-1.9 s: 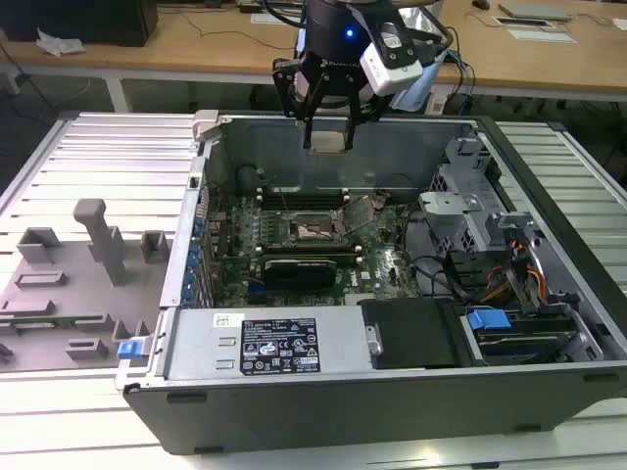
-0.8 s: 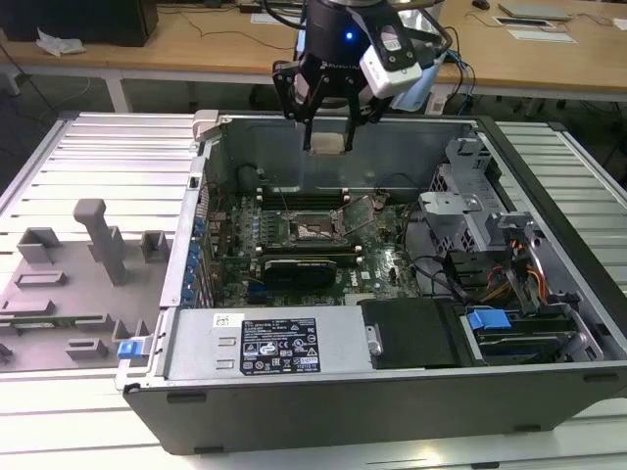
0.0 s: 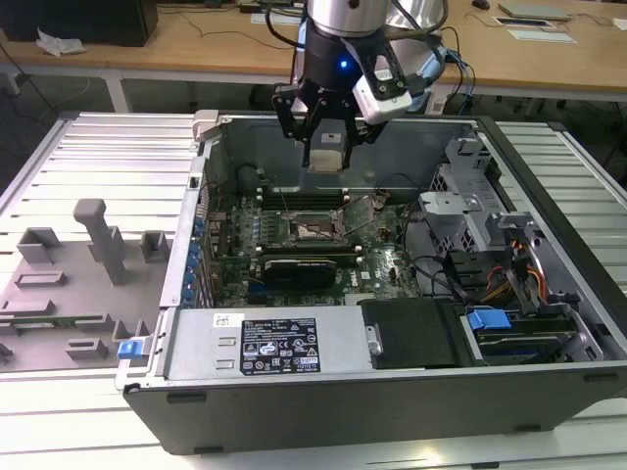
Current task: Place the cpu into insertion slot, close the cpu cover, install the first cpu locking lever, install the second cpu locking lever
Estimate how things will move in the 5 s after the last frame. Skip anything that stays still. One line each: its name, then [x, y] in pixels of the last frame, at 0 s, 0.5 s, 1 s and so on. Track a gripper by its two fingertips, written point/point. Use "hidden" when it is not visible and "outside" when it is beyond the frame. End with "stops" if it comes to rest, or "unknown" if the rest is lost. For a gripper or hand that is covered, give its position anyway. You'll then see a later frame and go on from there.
square silver CPU: [325, 162] [325, 165] [326, 168] [326, 171] [327, 174] [328, 177] [328, 179] [329, 182] [330, 185] [330, 187] [331, 191]
gripper: [342, 163]/[309, 162] [343, 170]/[310, 166] [344, 175]/[311, 169] [344, 178]/[313, 170] [345, 182]/[315, 172] [345, 185]/[316, 173] [345, 189]/[318, 175] [344, 192]/[321, 176] [344, 195]/[323, 178] [343, 198]/[325, 180] [342, 202]/[327, 182]

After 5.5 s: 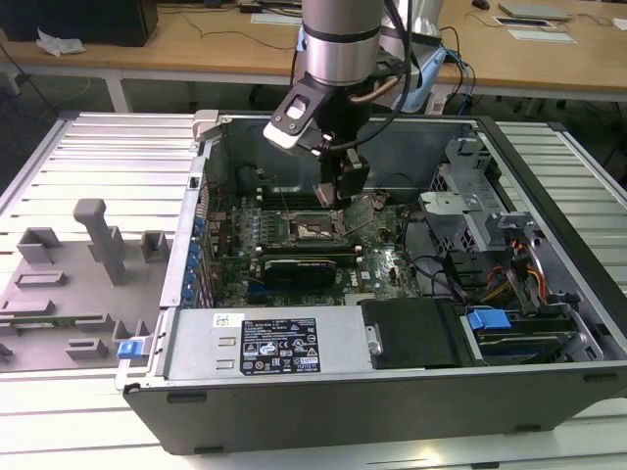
square silver CPU: [331, 194] [332, 199] [332, 204] [331, 208] [329, 212] [326, 216] [324, 220] [322, 220] [320, 219] stops
gripper: [341, 206]/[329, 186] [339, 210]/[331, 189] [338, 216]/[333, 194] [334, 221]/[331, 199] [331, 225]/[329, 204] [328, 230]/[326, 209] [326, 233]/[324, 211] [326, 233]/[324, 212] [325, 229]/[323, 208] [321, 228]/[319, 207] [319, 229]/[317, 208]

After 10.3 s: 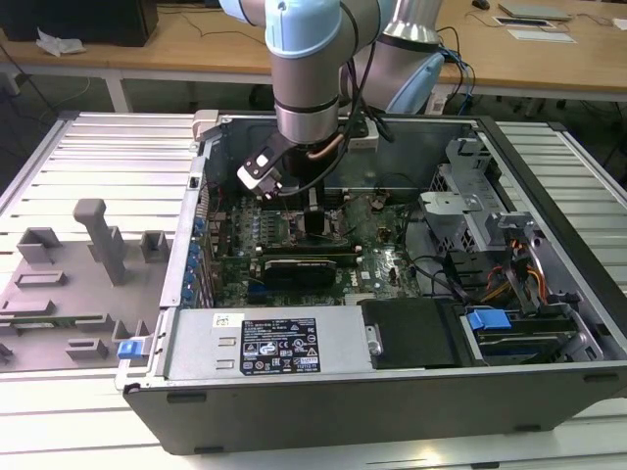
gripper: [315, 239]/[313, 215] [316, 235]/[314, 211] [316, 234]/[314, 210] [316, 230]/[314, 217] [315, 224]/[315, 223] [315, 226]/[315, 226] [315, 226]/[315, 226] [315, 226]/[315, 226] [317, 226]/[317, 226] [317, 223]/[317, 223] [318, 217]/[318, 217]

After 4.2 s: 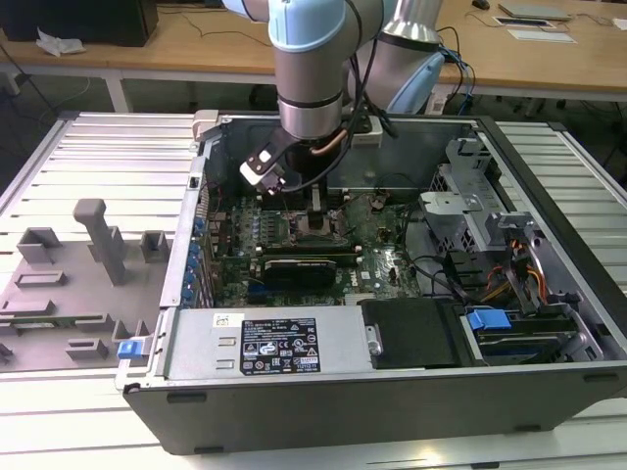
gripper: [317, 225]/[317, 225] [317, 221]/[317, 221] [318, 214]/[318, 214] [319, 205]/[319, 205] [320, 198]/[320, 198] [318, 198]/[318, 198] [318, 198]/[318, 198] [318, 198]/[318, 198] [320, 198]/[320, 198] [330, 198]/[330, 198] [340, 198]/[339, 198]

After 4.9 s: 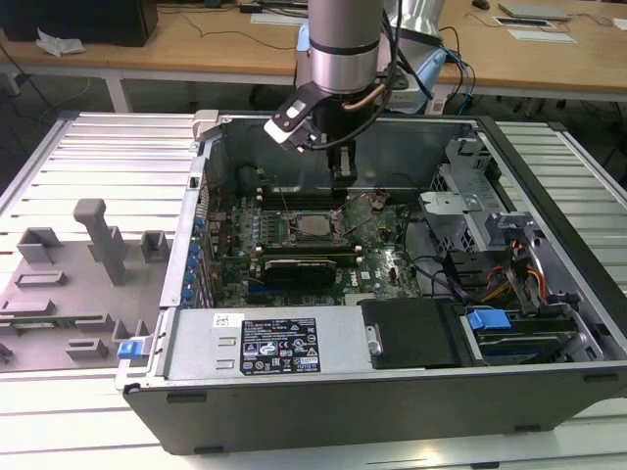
metal CPU socket cover: [357, 214] [357, 214] [357, 214] [357, 214] [357, 214] [357, 214] [357, 214] [355, 214] [352, 212] [346, 211] [340, 211]
gripper: [338, 198]/[338, 198] [348, 198]/[348, 198] [362, 198]/[362, 198] [381, 198]/[380, 198] [384, 200]/[383, 200] [381, 204]/[381, 203] [379, 207]/[379, 206] [380, 207]/[380, 207] [372, 207]/[372, 207] [368, 207]/[368, 207] [358, 207]/[358, 207]

